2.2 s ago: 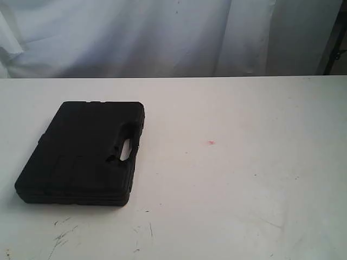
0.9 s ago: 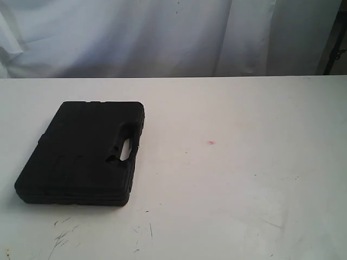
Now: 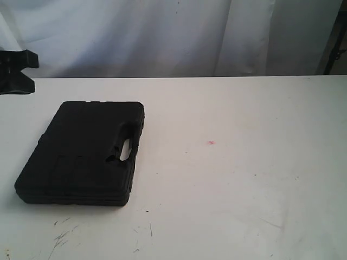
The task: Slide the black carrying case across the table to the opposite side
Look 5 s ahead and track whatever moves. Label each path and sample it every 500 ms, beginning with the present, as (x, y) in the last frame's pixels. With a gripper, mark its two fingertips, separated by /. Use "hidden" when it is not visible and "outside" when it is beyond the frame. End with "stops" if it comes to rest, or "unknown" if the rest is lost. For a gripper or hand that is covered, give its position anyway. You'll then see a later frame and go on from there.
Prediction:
robot's left gripper: (33, 88)/(33, 88) (87, 103)/(87, 103) (110, 115)/(110, 115) (121, 122)/(125, 121) (127, 127)/(153, 125) (133, 138)/(154, 135) (132, 140)/(154, 137) (131, 142)/(153, 140) (133, 131)/(156, 130) (130, 143)/(152, 143) (133, 152)/(150, 152)

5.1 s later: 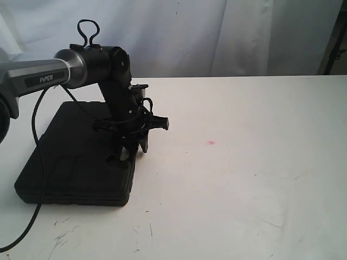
black carrying case: (85, 154) (88, 153) (100, 152) (116, 151) (128, 151) (135, 150) (141, 148) (146, 147) stops
robot's left gripper: (134, 152)/(149, 152) (138, 154)/(145, 154) (152, 153)/(159, 152) (170, 150)/(177, 149) (179, 146)/(186, 144) (186, 146)/(193, 144) (192, 144)/(199, 143) (196, 141)/(203, 139) (197, 141)/(204, 139) (194, 141)/(219, 134) (196, 116)/(219, 110)

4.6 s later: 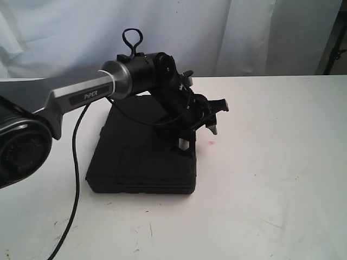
robot's left gripper: (194, 139)/(219, 132) (198, 114)/(216, 109) (198, 105)/(198, 105) (183, 90)/(183, 90) (153, 86)/(153, 86) (106, 95)/(106, 95) (96, 99)/(96, 99) (76, 103)/(76, 103) (43, 112)/(43, 112) outside outside

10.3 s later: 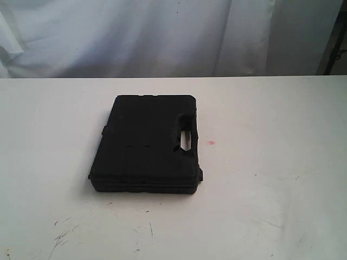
robot's right gripper: outside outside outside outside (336, 63)/(336, 63) (252, 99)/(252, 99) (211, 108)/(211, 108) (181, 110)/(204, 111) (178, 121)/(199, 123) (185, 126)/(206, 127) (184, 139)/(204, 141)

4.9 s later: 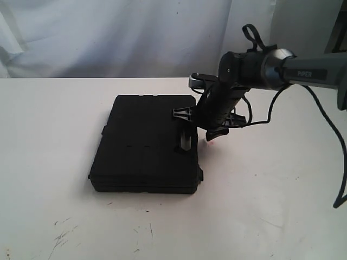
black carrying case: (147, 145) (147, 145) (153, 146) (175, 147) (195, 148) (217, 147) (238, 145) (245, 144) (247, 144) stops
robot's right gripper: (184, 137)/(204, 139) (187, 138)/(197, 140) (194, 139)/(200, 140) (212, 140)/(219, 141) (231, 142)/(238, 142) (252, 140)/(259, 141) (272, 138)/(279, 138) (277, 138)/(284, 138) (278, 138)/(285, 138) (281, 137)/(288, 137) (277, 136)/(294, 136)

